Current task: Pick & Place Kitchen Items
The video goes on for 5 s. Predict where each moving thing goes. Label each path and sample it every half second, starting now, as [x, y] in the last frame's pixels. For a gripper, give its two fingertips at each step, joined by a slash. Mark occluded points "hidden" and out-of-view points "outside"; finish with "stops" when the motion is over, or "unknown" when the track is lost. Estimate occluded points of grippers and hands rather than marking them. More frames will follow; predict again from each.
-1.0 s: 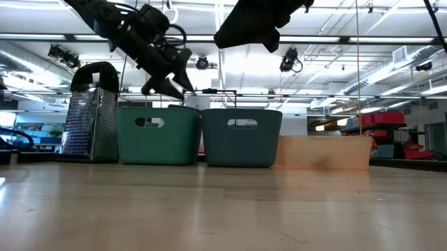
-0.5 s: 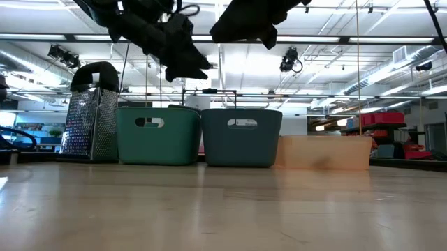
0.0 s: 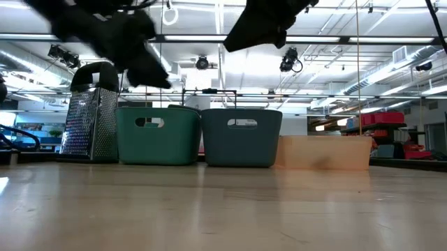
robot's left gripper: [172, 84]/[171, 75] [125, 62]/[112, 48] [109, 86]/[93, 76] [106, 87]/[91, 73] [107, 84]/[91, 70] [108, 64]/[93, 46] [112, 45]/[98, 25] [114, 46]/[101, 26] stops
robot's right gripper: [225, 46]/[227, 50] [261, 40]/[262, 44] [310, 38]/[309, 43] [335, 50]/[332, 55] [336, 72]/[333, 77] stops

